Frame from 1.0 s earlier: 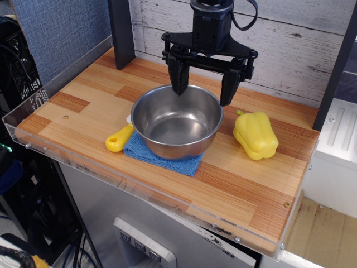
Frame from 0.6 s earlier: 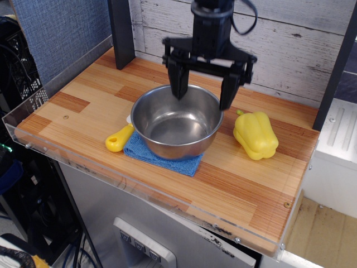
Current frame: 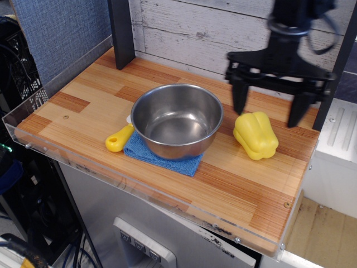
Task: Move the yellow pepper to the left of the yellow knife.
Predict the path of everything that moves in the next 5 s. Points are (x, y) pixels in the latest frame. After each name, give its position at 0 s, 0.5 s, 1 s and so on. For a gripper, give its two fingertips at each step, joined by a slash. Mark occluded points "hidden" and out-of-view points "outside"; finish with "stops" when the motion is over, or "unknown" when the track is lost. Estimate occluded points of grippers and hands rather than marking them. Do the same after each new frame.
yellow bell pepper: (255, 135) (255, 135) (255, 135) (264, 134) (267, 131) (265, 126) (265, 125) (264, 119) (265, 118) (269, 112) (283, 92)
black robot gripper: (239, 114)/(291, 127) (248, 129)/(298, 141) (243, 140)/(291, 150) (246, 151)/(290, 159) (252, 156)/(286, 163) (260, 154)/(277, 157) (250, 136)/(292, 141) (249, 133)/(292, 134) (256, 140)/(296, 137) (263, 135)/(296, 132) (273, 113)/(310, 113)

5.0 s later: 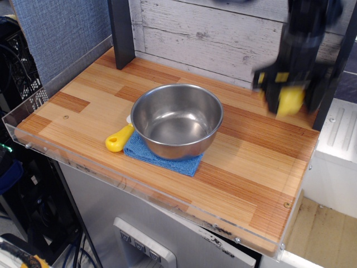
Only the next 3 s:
yellow bell pepper: (283, 92) (225, 19) (151, 32) (110, 60) (86, 89) stops
black robot gripper: (273, 113)/(310, 113) (207, 41)/(247, 37) (133, 49)/(162, 55) (91, 76)/(119, 82) (65, 106)/(90, 111) (62, 110)/(90, 116) (60, 88)/(93, 94)

